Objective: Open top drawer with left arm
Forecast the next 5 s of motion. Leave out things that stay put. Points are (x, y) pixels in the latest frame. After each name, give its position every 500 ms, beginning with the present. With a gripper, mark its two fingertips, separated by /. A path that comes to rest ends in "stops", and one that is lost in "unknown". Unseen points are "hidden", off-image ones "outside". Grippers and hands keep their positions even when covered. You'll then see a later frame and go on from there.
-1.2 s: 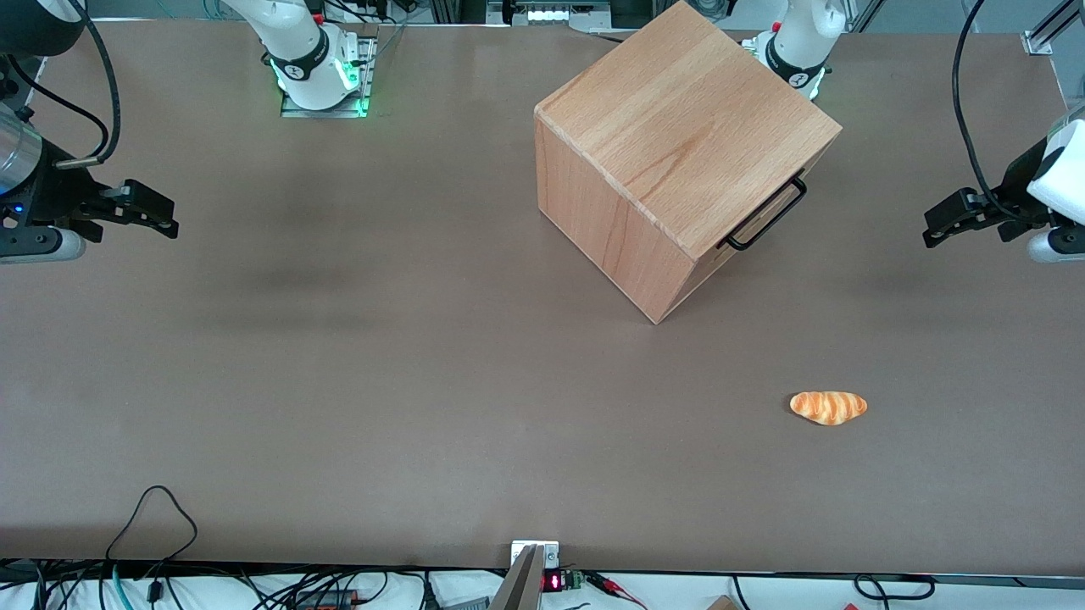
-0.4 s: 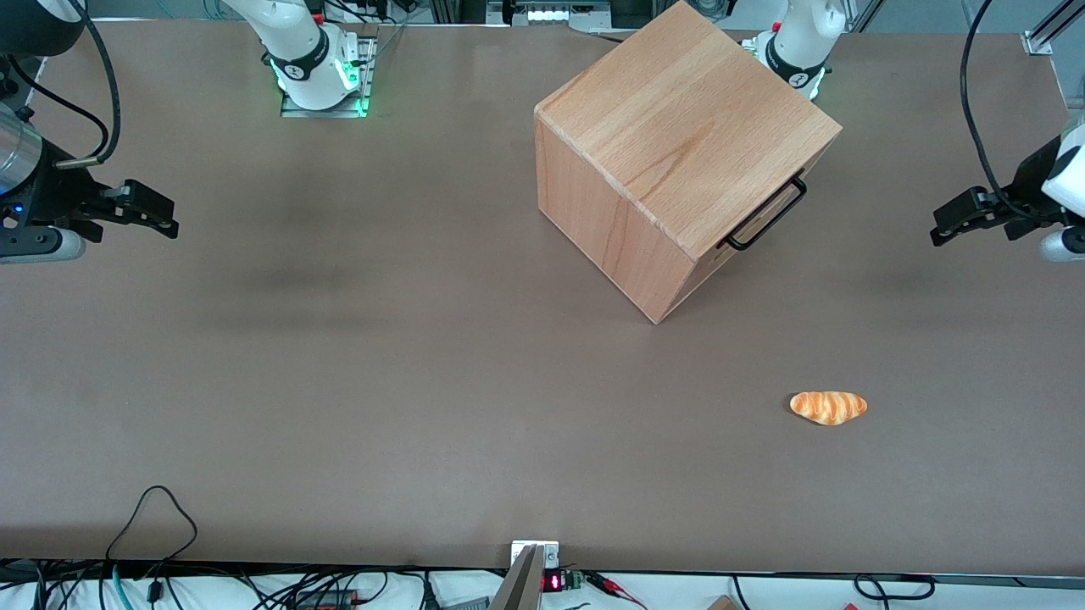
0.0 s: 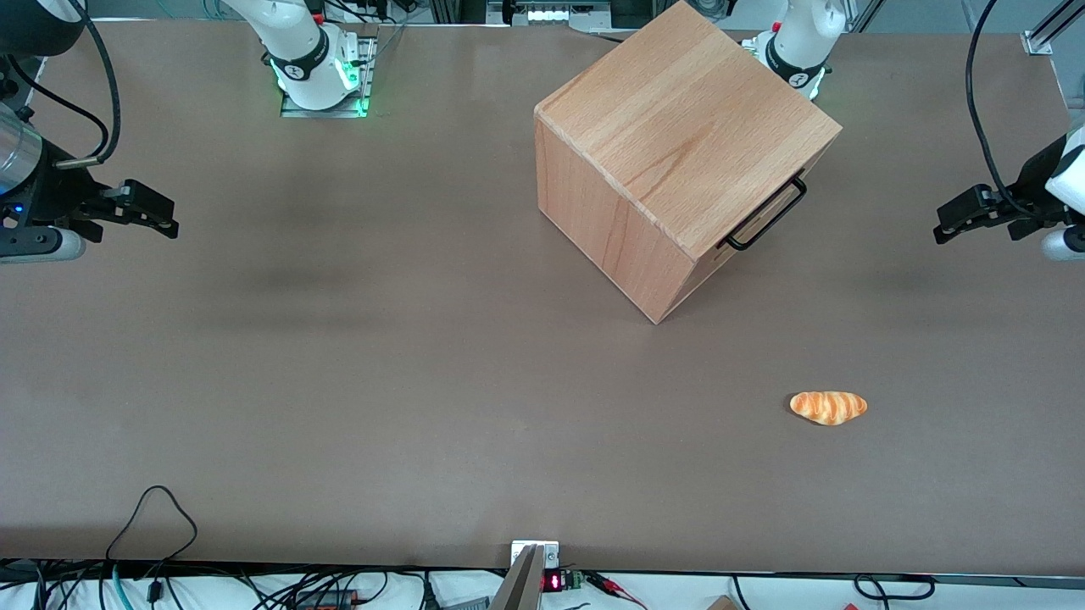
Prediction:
wooden top drawer: (692, 166) (692, 166) (692, 166) (692, 166) (692, 166) (692, 166) (692, 166) (692, 166) (700, 174) (730, 201) (779, 245)
right gripper: (936, 239)/(939, 215) (919, 239)/(922, 214) (867, 232)/(874, 209) (810, 222)/(817, 202) (782, 222)/(789, 204) (772, 219)/(779, 202) (766, 219)/(773, 203) (760, 220)/(767, 205) (763, 228)/(769, 215) (798, 252)/(804, 240) (849, 293)/(855, 280)

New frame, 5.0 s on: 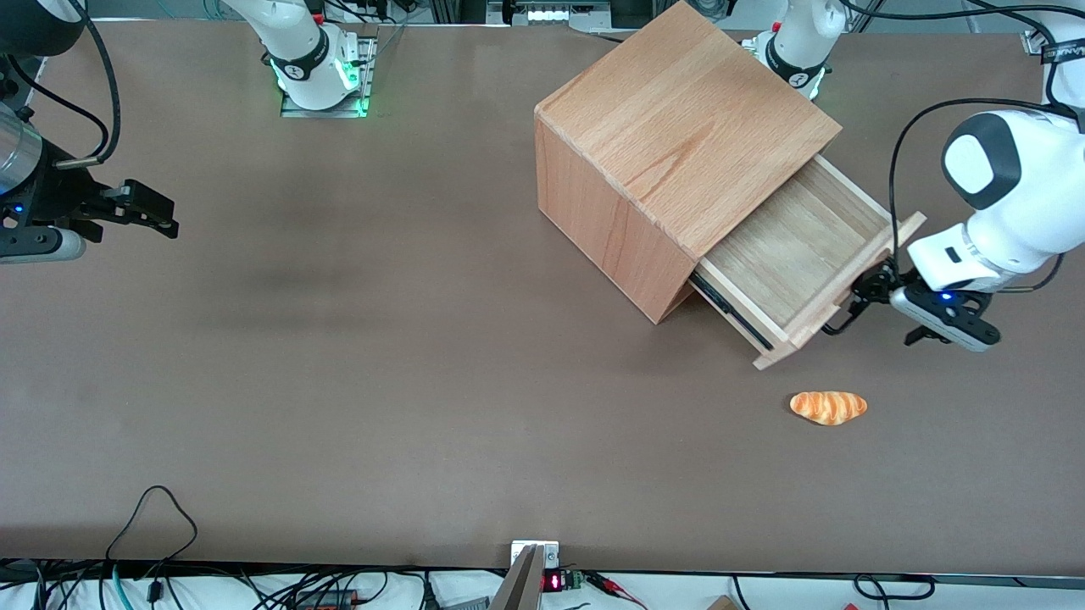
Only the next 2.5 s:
wooden top drawer: (783, 249) (802, 264) stops
right gripper: (853, 297)/(860, 283) (873, 308)/(880, 295) (891, 307)/(897, 290) (912, 275)/(918, 254) (935, 242)/(942, 215) (949, 212)/(956, 185)

